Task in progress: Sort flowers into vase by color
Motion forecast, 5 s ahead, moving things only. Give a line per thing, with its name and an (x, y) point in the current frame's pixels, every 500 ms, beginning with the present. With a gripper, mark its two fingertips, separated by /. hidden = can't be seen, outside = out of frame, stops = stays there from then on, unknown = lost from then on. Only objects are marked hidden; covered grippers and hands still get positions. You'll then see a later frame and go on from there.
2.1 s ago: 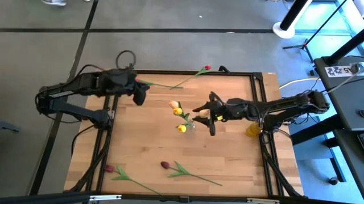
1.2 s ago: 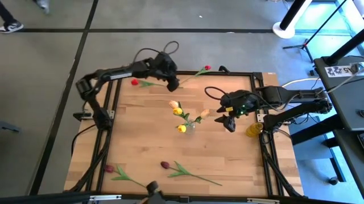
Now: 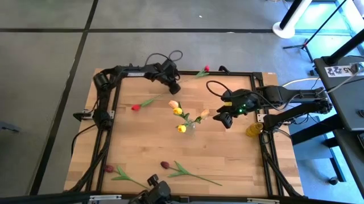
red tulip: (194, 76) (188, 78) (188, 78) (188, 78) (188, 78) (182, 79) (191, 103) (192, 105) (192, 107) (192, 106) (190, 94)
red tulip: (151, 101) (152, 102) (152, 102) (152, 102) (152, 102) (144, 107) (143, 119) (143, 120) (144, 122) stops
robot's left gripper: (176, 84)/(176, 84) (168, 69)/(168, 69) (171, 77)/(173, 79) (170, 88)/(171, 90) (168, 89)/(169, 91) (166, 94)/(166, 95) (168, 108)/(168, 109) (175, 110)/(176, 113) (171, 112)/(171, 115) (167, 115)/(167, 117) (165, 113)/(165, 113)
robot's right gripper: (213, 118)/(217, 111) (214, 105)/(218, 98) (214, 107)/(218, 100) (214, 110)/(218, 103) (214, 108)/(218, 102) (214, 110)/(218, 103) (215, 110)/(218, 102) (215, 112)/(219, 104) stops

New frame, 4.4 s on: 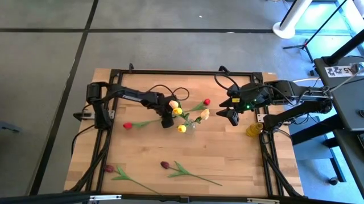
red tulip: (193, 109) (190, 97) (188, 84) (189, 75) (190, 66) (188, 63) (214, 77) (242, 90) (261, 100) (264, 109) (261, 117)
robot's left gripper: (167, 114)/(168, 117) (167, 115)/(167, 115) (167, 100)/(167, 100) (168, 81)/(168, 81) (172, 87)/(172, 87) (172, 91)/(172, 91) (156, 86)/(157, 91) (147, 95)/(146, 99) (152, 93)/(151, 96) (164, 95)/(163, 97) (168, 98)/(167, 100)
robot's right gripper: (216, 114)/(219, 106) (216, 114)/(219, 106) (226, 112)/(231, 105) (213, 84)/(218, 78) (189, 57)/(192, 52) (191, 53)/(192, 52) (198, 68)/(199, 67) (241, 89)/(241, 88) (258, 98)/(258, 98) (263, 109)/(263, 108) (266, 119)/(265, 115)

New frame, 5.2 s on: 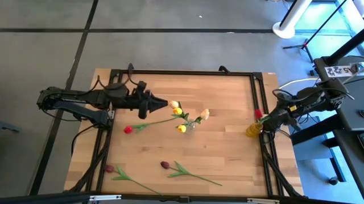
red tulip: (259, 119) (259, 125) stops
red tulip: (146, 125) (146, 125) (146, 125) (146, 124) (144, 123) (150, 100) (167, 55) (180, 50) (187, 61) (194, 67) (193, 71)
robot's left gripper: (168, 102)/(168, 104) (144, 117)/(147, 119) (137, 123)/(139, 126) (135, 124)/(138, 128) (132, 130)/(133, 132) (142, 104)/(142, 104) (158, 53)/(158, 53) (168, 32)/(168, 32) (178, 39)/(178, 39) (191, 47)/(191, 47) (195, 49)/(195, 49)
robot's right gripper: (270, 124)/(268, 118) (275, 110)/(273, 103) (272, 104)/(271, 97) (271, 106)/(270, 100) (270, 104)/(270, 97) (270, 99)/(269, 92) (257, 84)/(258, 81) (231, 84)/(233, 83) (199, 58)/(198, 60) (191, 55)/(191, 57) (188, 56)/(189, 58)

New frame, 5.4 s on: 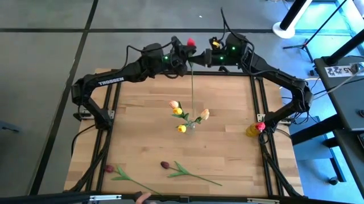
red tulip: (192, 71) (212, 45) (234, 73) (256, 101) (278, 120) (283, 118) (276, 111) (267, 111) (258, 116) stops
robot's left gripper: (197, 50)/(196, 52) (183, 33)/(186, 41) (174, 48)/(177, 54) (172, 72)/(173, 78) (171, 83)/(172, 88) (173, 80)/(174, 85) (178, 75)/(181, 80) (185, 80)/(187, 85) (180, 92)/(183, 97) (158, 130)/(161, 134) (170, 161)/(173, 165)
robot's right gripper: (189, 57)/(189, 57) (212, 40)/(212, 40) (248, 57)/(248, 57) (250, 104)/(250, 104) (286, 123)/(285, 123) (286, 125)/(286, 125) (277, 111)/(276, 111) (267, 112)/(267, 112) (269, 116)/(267, 111) (282, 103)/(280, 95) (282, 94)/(284, 83)

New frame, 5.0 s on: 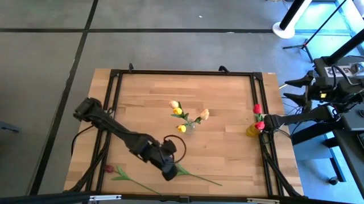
dark purple tulip: (185, 173) (185, 173) (184, 169) (178, 152) (175, 138) (174, 118) (170, 60) (180, 50) (199, 67) (205, 79) (203, 74)
robot's left gripper: (170, 161)/(173, 165) (182, 164)/(185, 174) (175, 167)/(175, 176) (167, 159)/(167, 160) (159, 145)/(159, 145) (171, 126)/(171, 126) (171, 57)/(171, 57) (177, 42)/(177, 42) (190, 52)/(190, 52) (197, 63)/(197, 63) (195, 57)/(196, 63)
robot's right gripper: (282, 94)/(284, 83) (282, 93)/(284, 82) (282, 93)/(284, 83) (277, 89)/(280, 78) (265, 80)/(269, 67) (251, 75)/(254, 62) (227, 73)/(230, 67) (204, 58)/(202, 61) (195, 65)/(195, 71) (194, 70)/(194, 70) (196, 64)/(196, 64)

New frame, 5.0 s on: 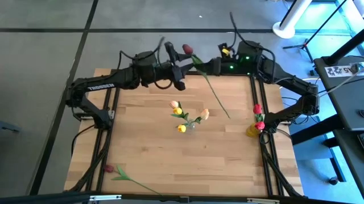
dark purple tulip: (203, 74) (241, 51) (263, 77) (286, 103) (286, 114) (279, 116) (271, 117) (287, 102) (284, 71) (234, 61) (218, 57)
robot's left gripper: (195, 57)/(196, 63) (175, 58)/(177, 64) (164, 58)/(166, 61) (164, 60)/(166, 63) (164, 62)/(165, 65) (162, 63)/(164, 66) (162, 63)/(164, 66) (178, 64)/(180, 69) (201, 67)/(204, 75) (215, 70)/(218, 78) (215, 67)/(217, 74)
robot's right gripper: (196, 64)/(196, 64) (235, 50)/(235, 49) (269, 74)/(269, 74) (280, 103)/(280, 102) (282, 115)/(282, 115) (276, 116)/(276, 116) (267, 116)/(266, 116) (288, 103)/(288, 102) (273, 74)/(273, 74) (231, 61)/(231, 61) (215, 54)/(215, 54)

